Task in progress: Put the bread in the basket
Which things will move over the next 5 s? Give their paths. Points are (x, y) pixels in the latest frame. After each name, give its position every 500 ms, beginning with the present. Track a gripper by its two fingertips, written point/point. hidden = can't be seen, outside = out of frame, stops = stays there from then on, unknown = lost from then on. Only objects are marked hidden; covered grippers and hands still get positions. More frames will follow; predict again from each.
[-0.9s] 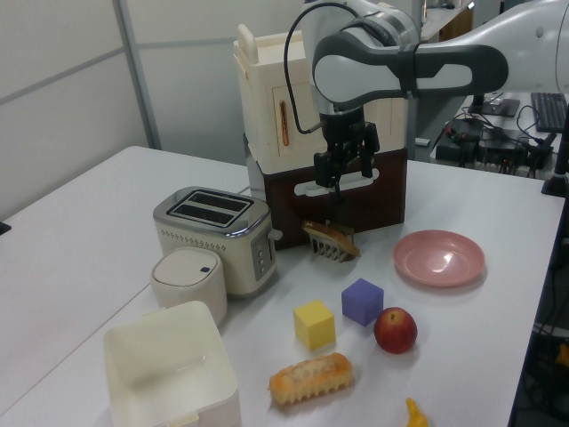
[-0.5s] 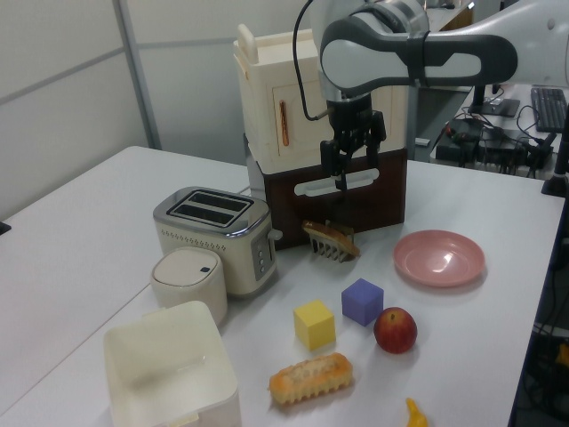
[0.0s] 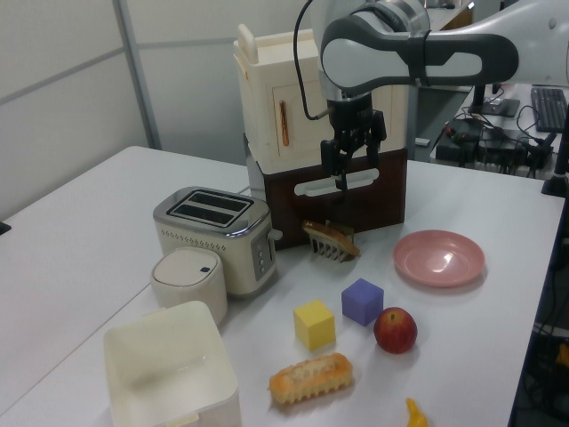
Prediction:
long golden bread roll: (310, 378) (310, 378) (310, 378) (310, 378) (310, 378) (310, 378) (310, 378) (310, 378) (299, 360) (275, 339) hidden
gripper: (374, 166)/(344, 188) (376, 168)/(347, 190) (377, 169)/(347, 191) (379, 179)/(352, 203) (368, 193)/(361, 216) (348, 218)/(362, 237) (322, 289)/(344, 314) (316, 343)/(336, 374) (304, 361)/(316, 390) (280, 314)/(285, 336) outside

